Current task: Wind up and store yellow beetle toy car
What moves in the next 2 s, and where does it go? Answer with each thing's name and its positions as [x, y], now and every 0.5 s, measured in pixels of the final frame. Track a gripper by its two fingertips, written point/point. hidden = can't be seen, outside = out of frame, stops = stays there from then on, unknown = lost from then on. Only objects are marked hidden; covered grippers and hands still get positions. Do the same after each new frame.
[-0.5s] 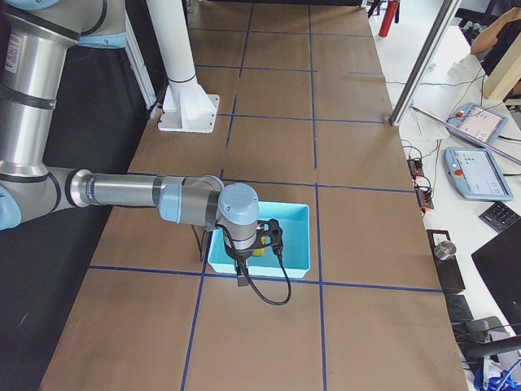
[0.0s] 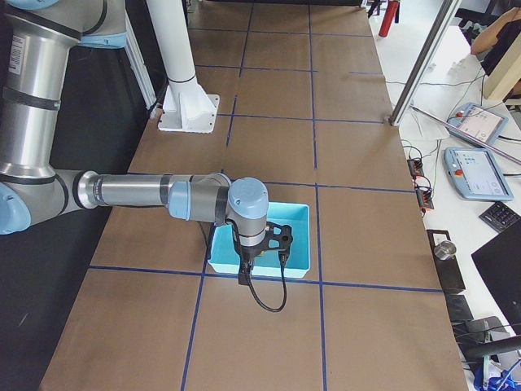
robot's right gripper: [256, 252]/[249, 280] [260, 250]/[248, 276] [263, 247]/[252, 274] [262, 244]/[257, 272] [261, 243]/[257, 271]

